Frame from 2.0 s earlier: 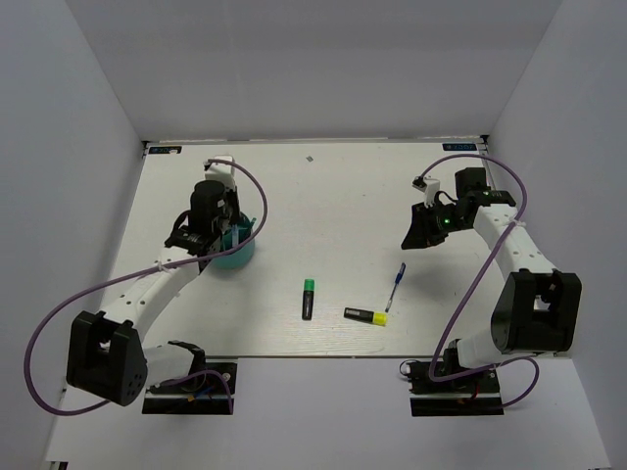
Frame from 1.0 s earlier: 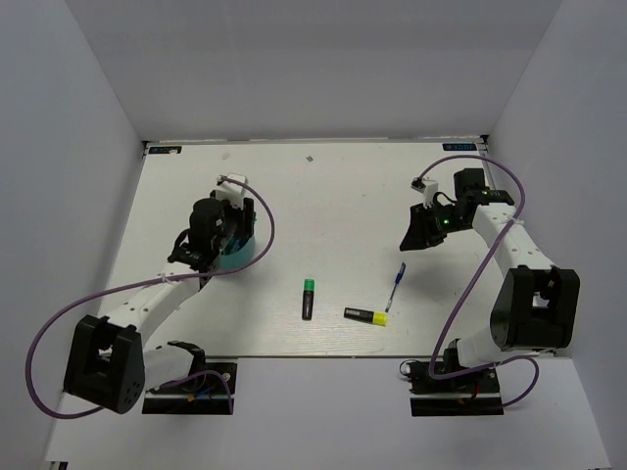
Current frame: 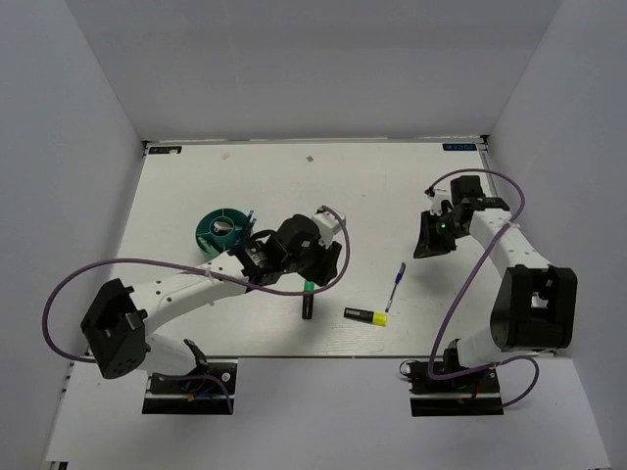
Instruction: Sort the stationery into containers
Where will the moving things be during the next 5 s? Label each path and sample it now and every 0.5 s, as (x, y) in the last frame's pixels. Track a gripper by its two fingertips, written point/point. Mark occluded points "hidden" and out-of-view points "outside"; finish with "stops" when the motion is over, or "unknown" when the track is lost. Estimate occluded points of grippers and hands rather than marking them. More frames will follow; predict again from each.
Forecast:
blue ballpoint pen: (396, 287) (396, 287) (396, 287) (396, 287) (394, 287) (348, 194) (266, 179) (237, 177) (228, 193) (226, 207) (222, 209)
robot's left gripper: (321, 261)/(335, 271) (281, 268)/(296, 276) (236, 273)/(252, 279) (224, 281)/(241, 286) (215, 283)/(232, 288) (207, 277)/(225, 281) (199, 272)/(218, 276) (191, 274)/(210, 277) (191, 276)/(209, 279) stops
robot's right gripper: (415, 256)/(417, 256) (388, 275)/(409, 278) (399, 274)/(411, 277) (393, 272)/(403, 274) (396, 272)/(397, 272) (346, 180)/(346, 180) (263, 164)/(263, 164) (233, 162)/(233, 162) (225, 180)/(225, 180) (222, 200)/(226, 188) (227, 201)/(228, 196)

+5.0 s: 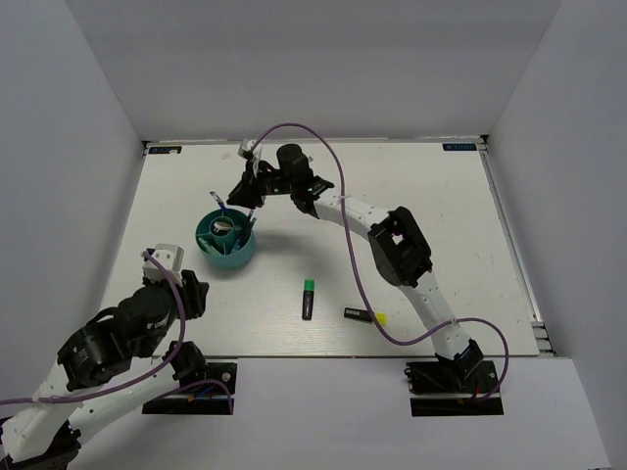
robot's left gripper: (189, 280)/(207, 283) (212, 279)/(212, 279) (276, 278)/(296, 283) (304, 282)/(322, 284) (301, 289)/(315, 290) (295, 288)/(303, 289) (241, 201)/(252, 200) (186, 186)/(196, 183) (184, 188)/(192, 184) (193, 196)/(201, 194) (193, 207)/(212, 201)
robot's right gripper: (227, 201)/(228, 196) (243, 179)/(243, 179) (364, 186)/(364, 186) (389, 237)/(393, 238) (391, 243)/(396, 245) (394, 242)/(400, 244) (393, 243)/(400, 246) (392, 245)/(400, 248) stops

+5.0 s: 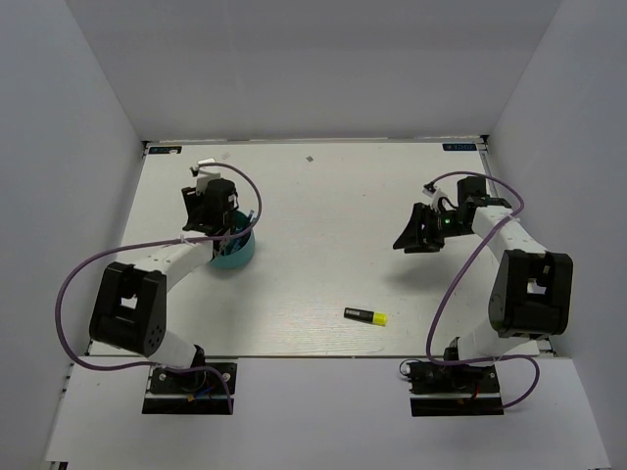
robot's left gripper: (193, 206)/(212, 201) (220, 196)/(233, 194) (292, 277)/(302, 282) (338, 287)/(347, 302) (365, 301)/(368, 319) (371, 306)/(371, 324) (377, 301)/(377, 316) (376, 304)/(376, 312) (323, 241)/(329, 249) (206, 192)/(216, 192) (185, 191)/(195, 190)
robot's right gripper: (394, 246)/(404, 250) (384, 270)/(387, 266) (389, 298)/(390, 295) (420, 266)/(423, 264) (433, 258)/(438, 256) (434, 258)/(440, 256) (435, 257)/(440, 255) (435, 259)/(441, 257) (431, 260)/(441, 257) (428, 262)/(438, 258) (427, 264)/(438, 260)

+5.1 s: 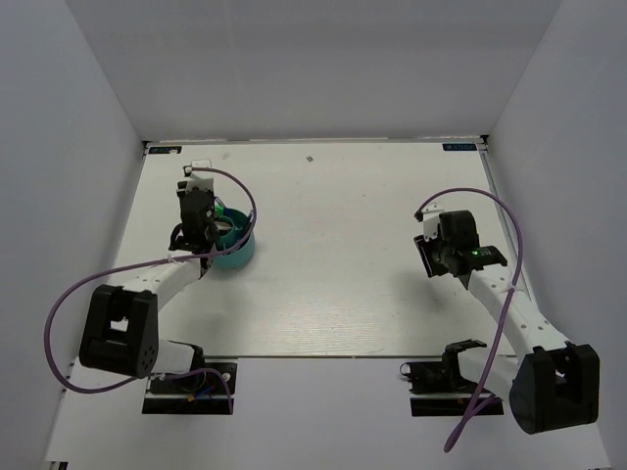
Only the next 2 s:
robot's left gripper: (189, 192)/(198, 191) (196, 193)/(205, 192) (202, 204)/(211, 203) (194, 202)/(211, 200) (196, 196)/(229, 194)
robot's right gripper: (427, 265)/(437, 260) (427, 266)/(437, 262) (427, 266)/(437, 261) (426, 266)/(438, 261) (415, 271)/(443, 260)

